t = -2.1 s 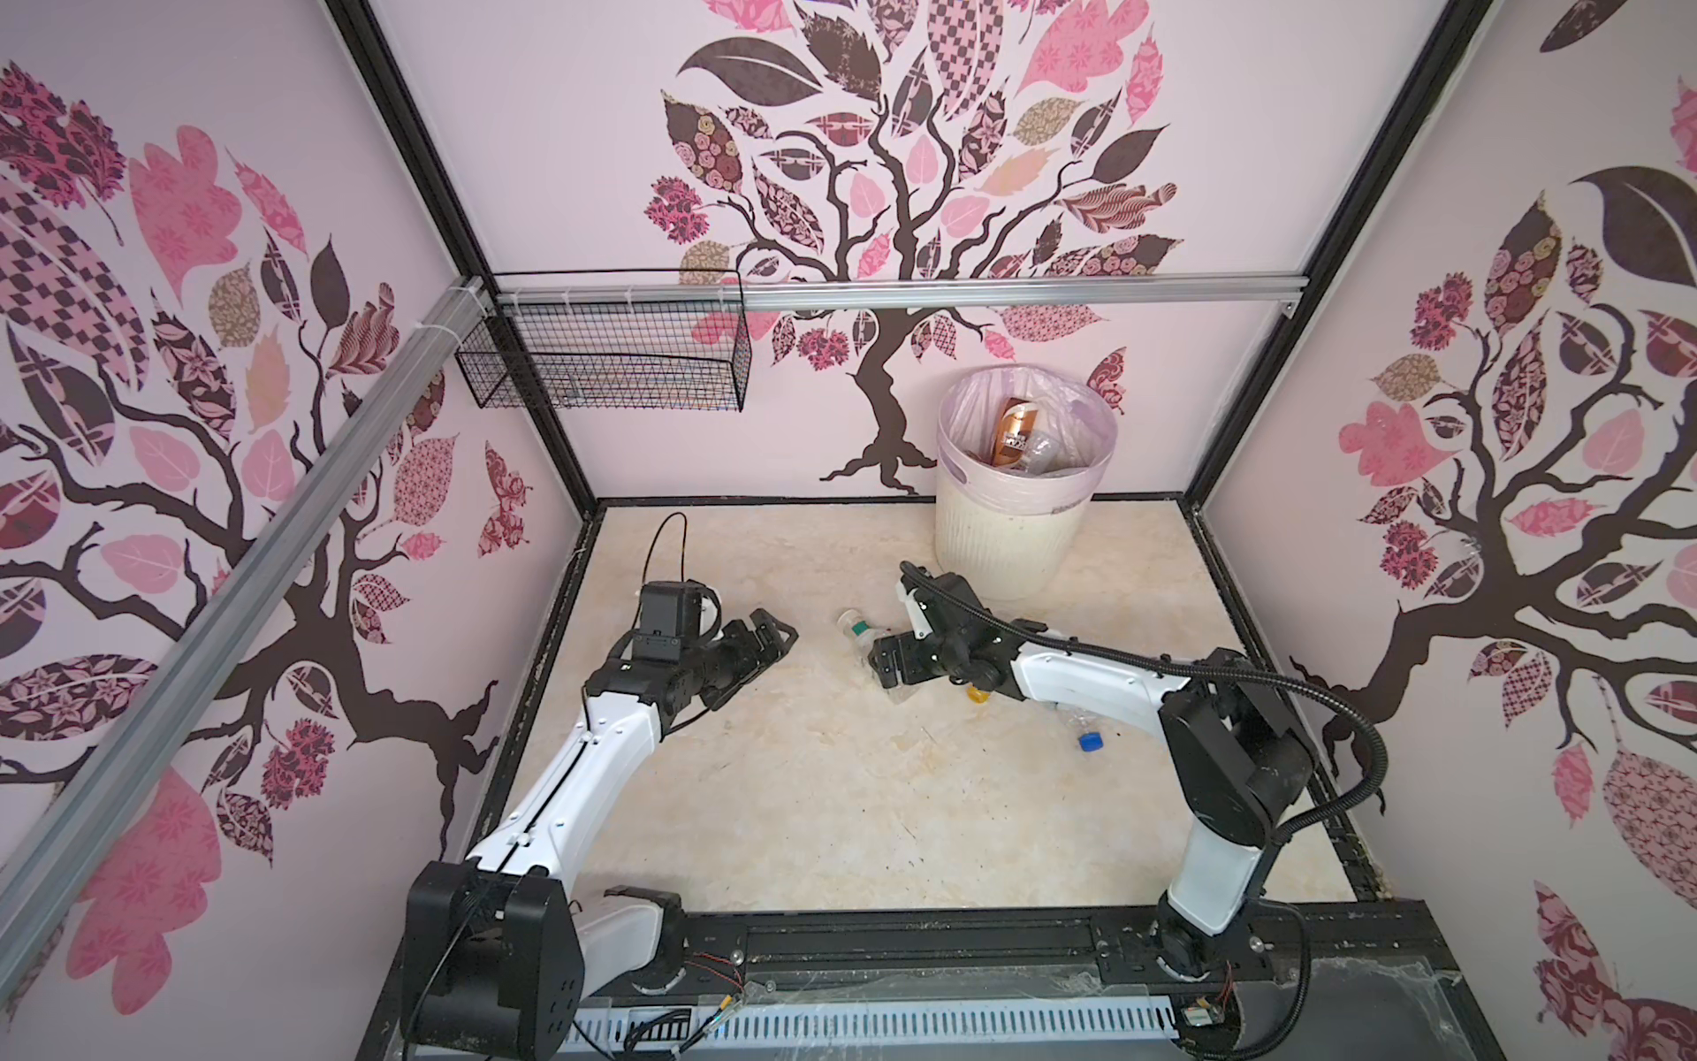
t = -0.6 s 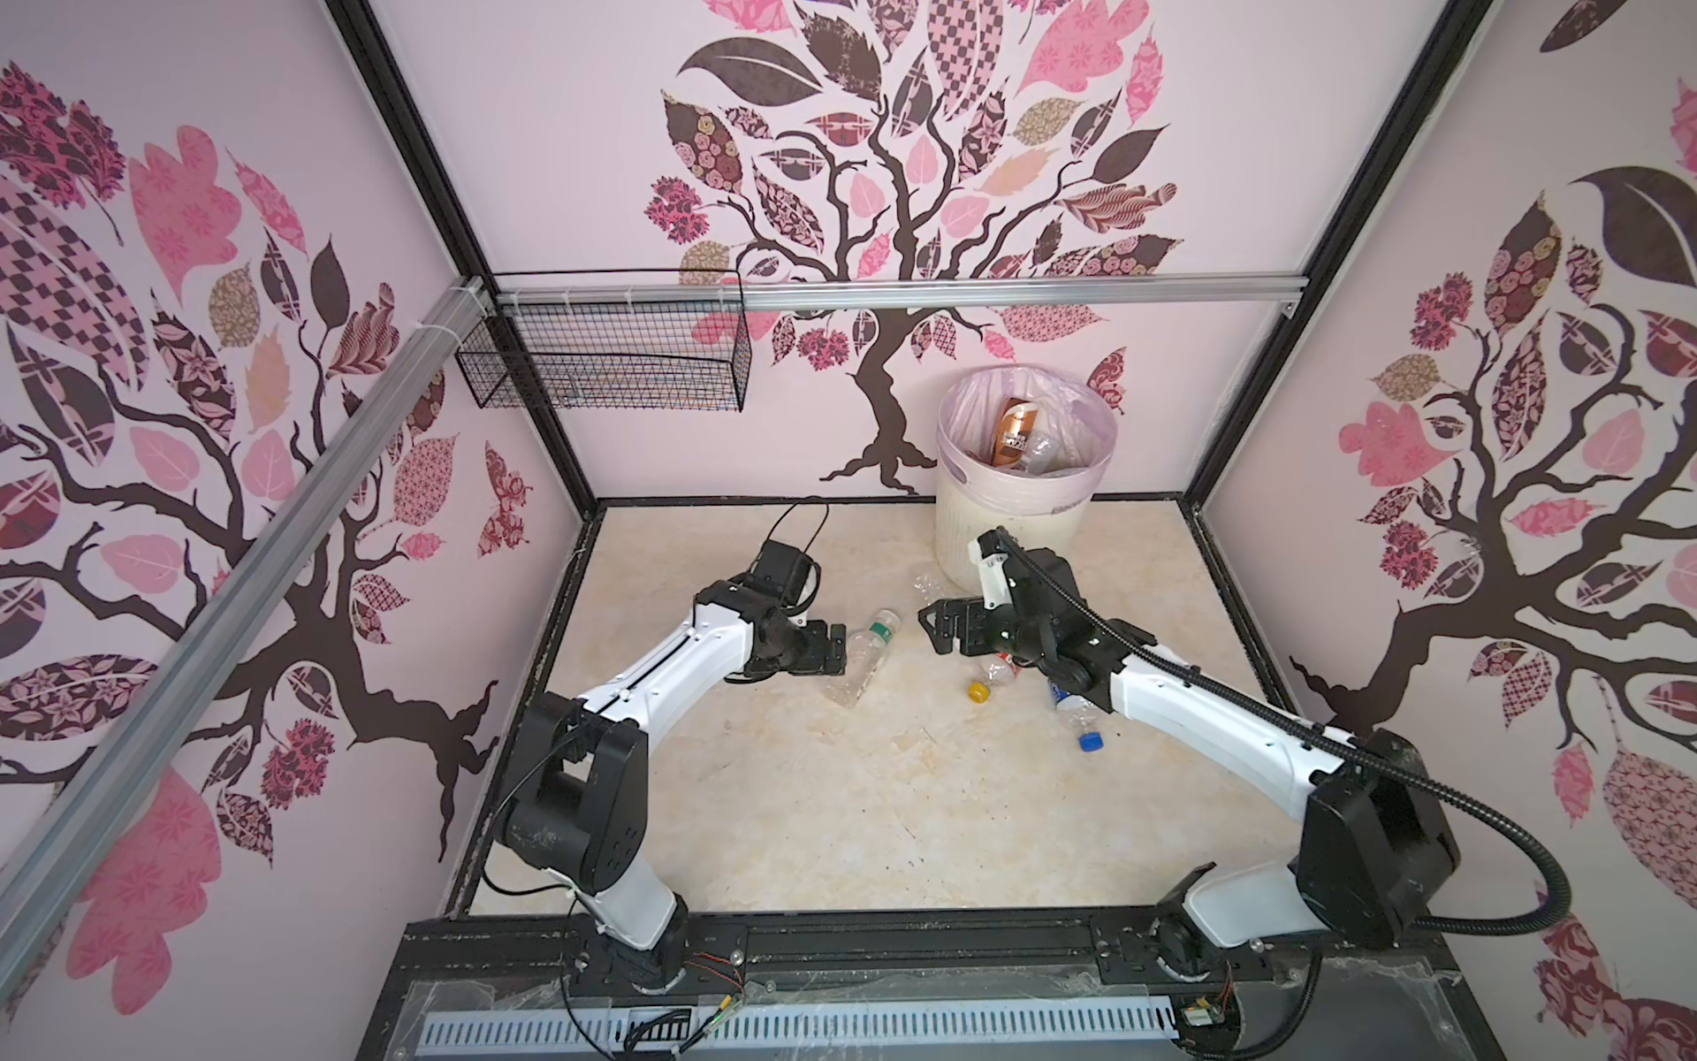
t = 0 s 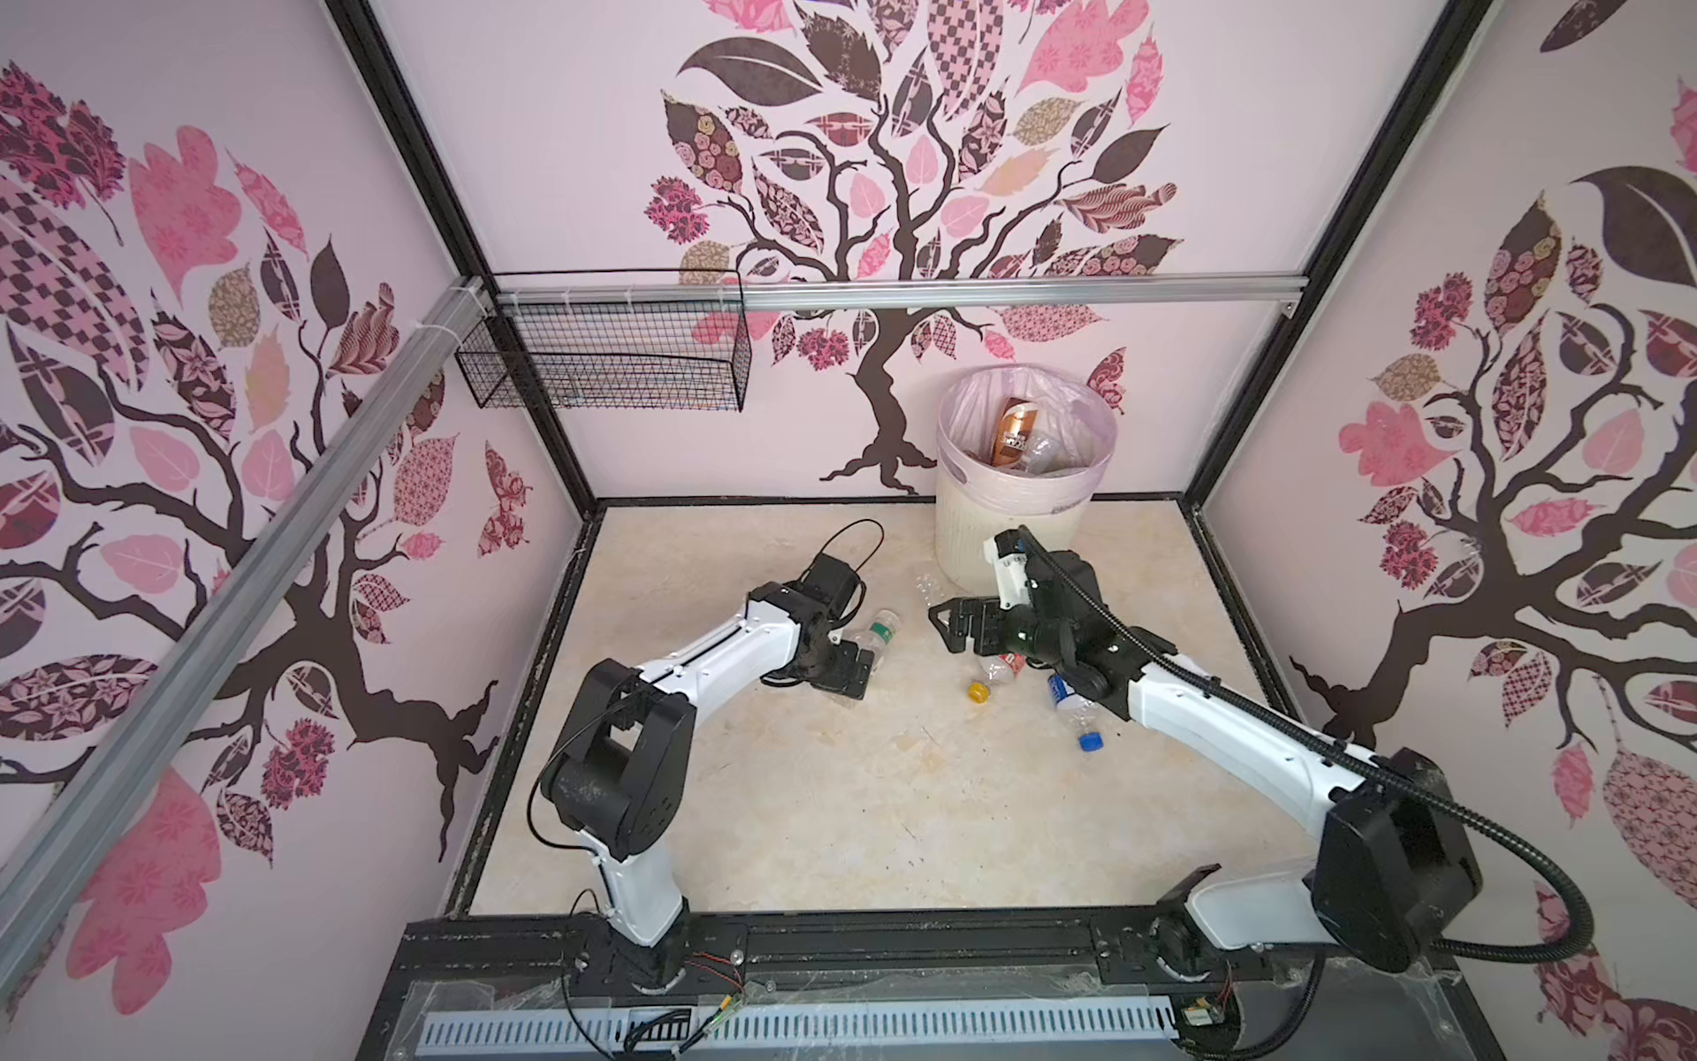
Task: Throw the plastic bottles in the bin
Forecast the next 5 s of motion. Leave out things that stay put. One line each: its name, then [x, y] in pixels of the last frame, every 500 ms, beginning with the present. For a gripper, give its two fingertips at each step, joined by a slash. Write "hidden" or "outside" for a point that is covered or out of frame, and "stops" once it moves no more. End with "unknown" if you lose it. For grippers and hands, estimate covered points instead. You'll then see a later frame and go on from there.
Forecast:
clear bottle with green neck band: [864, 655] [862, 658] [859, 660] [875, 610] [889, 585] [899, 585] [906, 584] [909, 578] [961, 496] [1059, 352] [1018, 435]
robot's left gripper: [799, 671]/[859, 685] [812, 674]/[866, 692] [832, 681]/[868, 691] [844, 660]/[878, 668] [862, 627]/[895, 636] [875, 627]/[907, 638] [882, 628]/[914, 639] [879, 626]/[918, 639] [862, 603]/[921, 625] [879, 546]/[941, 569] [881, 555]/[942, 577]
robot's right gripper: [931, 613]/[984, 609] [935, 619]/[987, 616] [935, 618]/[986, 616] [937, 615]/[987, 616] [928, 557]/[973, 564] [907, 545]/[938, 556] [895, 535]/[912, 542] [895, 531]/[911, 537] [941, 455]/[963, 459] [1104, 232]/[1144, 234] [1003, 364]/[1062, 368]

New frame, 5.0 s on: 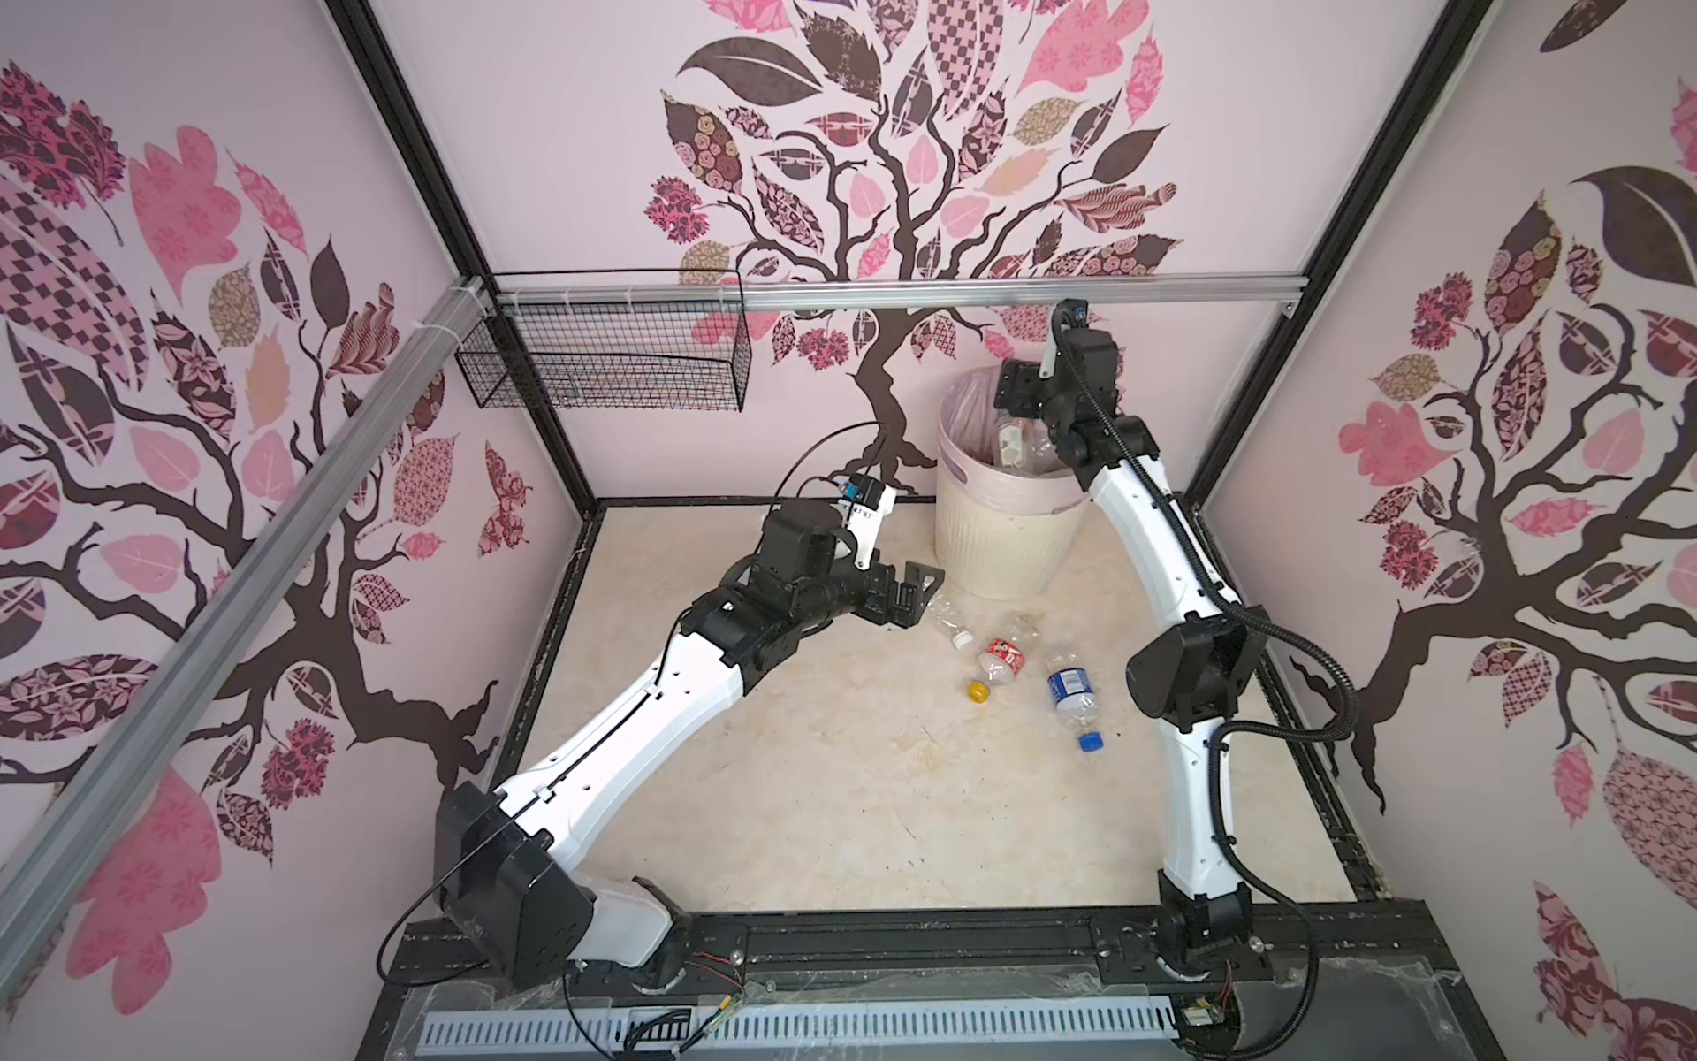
bottle with blue cap and label: [1071, 695] [1071, 695] [1071, 695] [1071, 695] [1073, 693] [1091, 576] [1135, 317] [1018, 385] [975, 428] stops
robot's left gripper: [881, 555]/[942, 577] [879, 582]/[940, 596] [891, 594]/[950, 605] [910, 604]/[967, 618] [934, 615]/[991, 636] [931, 593]/[990, 615] [925, 525]/[991, 553] [907, 516]/[975, 546] [905, 529]/[972, 557] [906, 569]/[968, 592] [905, 592]/[966, 612]
robot's right gripper: [1003, 364]/[1062, 368] [1046, 375]/[1119, 383] [1052, 615]/[1113, 626] [1053, 665]/[1102, 671] [1059, 681]/[1093, 684] [1070, 589]/[1100, 594] [1136, 285]/[1172, 293] [1011, 311]/[1061, 316] [1017, 324]/[1087, 330] [1054, 534]/[1121, 550] [1018, 630]/[1073, 654]

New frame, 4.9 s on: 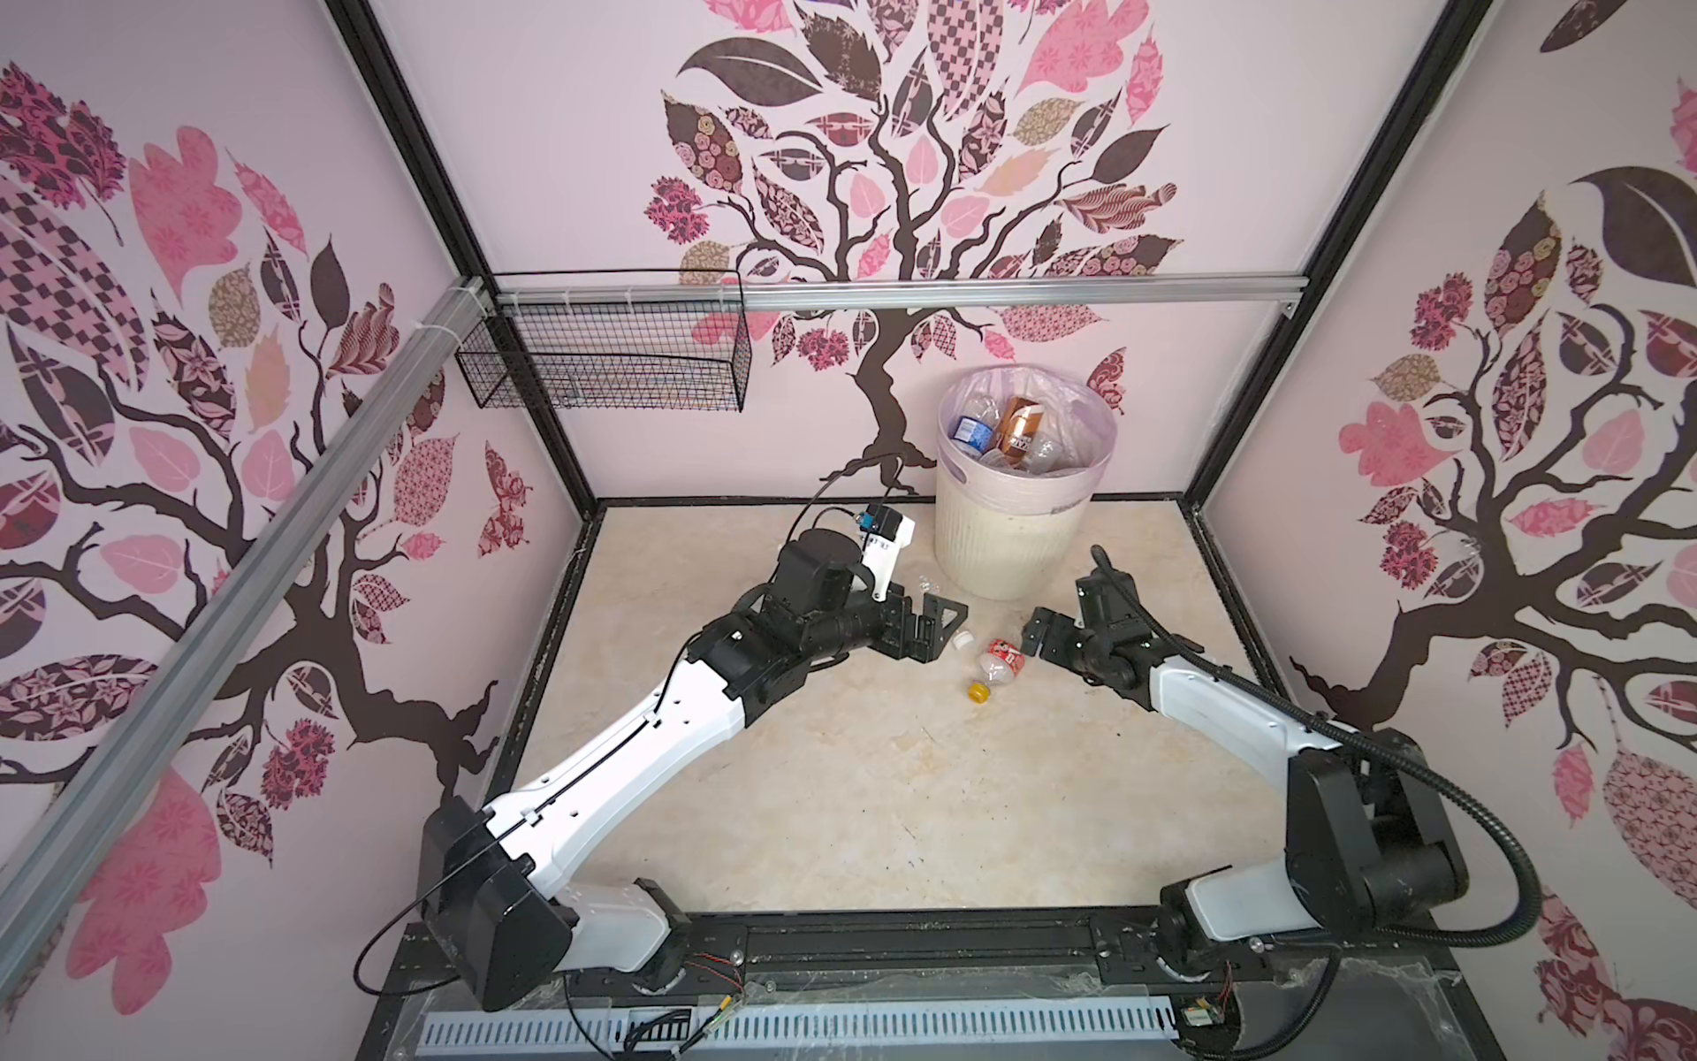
red-label bottle with yellow cap: [1002, 658] [1015, 664] [1025, 659] [1036, 619] [1062, 449] [1087, 279] [1051, 393] [1031, 454] stops
robot's left gripper: [905, 592]/[966, 612] [902, 594]/[962, 615] [902, 595]/[962, 616] [906, 588]/[967, 608] [924, 531]/[988, 551] [903, 520]/[967, 537] [902, 534]/[965, 550] [877, 560]/[938, 563] [843, 593]/[898, 578] [826, 594]/[879, 575] [815, 600]/[866, 579]
robot's right gripper: [1025, 630]/[1082, 653] [998, 639]/[1042, 661] [999, 648]/[1031, 664] [1013, 598]/[1044, 611] [1097, 314]/[1137, 324] [1065, 252]/[1111, 258] [1008, 355]/[1074, 362] [1055, 408]/[1127, 415] [986, 621]/[1045, 619] [947, 620]/[1000, 614] [911, 605]/[965, 596]

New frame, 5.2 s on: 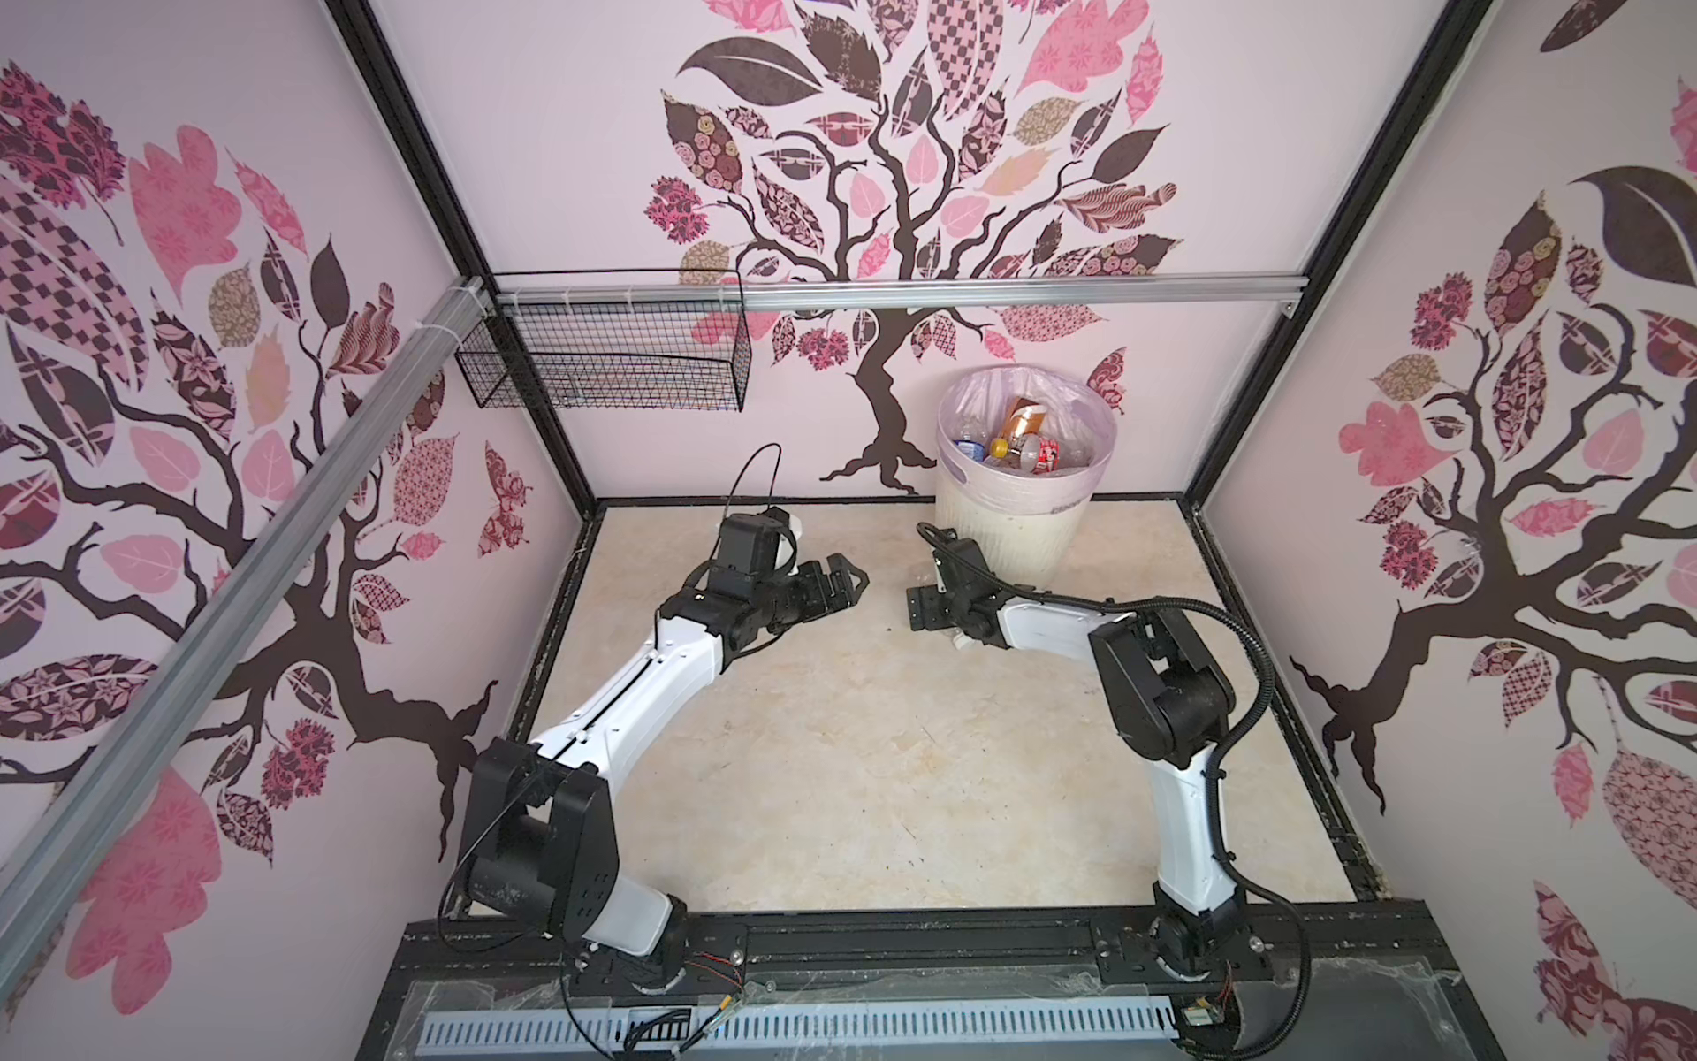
clear bottle with white cap: [941, 610] [939, 607] [939, 530] [1021, 317] [1036, 374] [1024, 429] [1018, 438] stops
robot's left gripper: [814, 600]/[866, 579] [810, 593]/[860, 572] [810, 571]/[861, 551] [851, 514]/[906, 508] [846, 514]/[902, 509] [842, 520]/[899, 515] [712, 497]/[781, 491] [600, 604]/[670, 586] [623, 641]/[688, 624] [647, 644]/[710, 633] [648, 640]/[711, 631]
robot's right gripper: [910, 603]/[960, 595] [916, 612]/[946, 606] [918, 540]/[949, 534] [990, 320]/[1034, 315] [1033, 304]/[1095, 307] [1020, 341]/[1094, 342] [1072, 440]/[1149, 445] [1096, 581]/[1167, 590] [1083, 590]/[1152, 600] [1090, 635]/[1157, 644] [1097, 632]/[1163, 645]

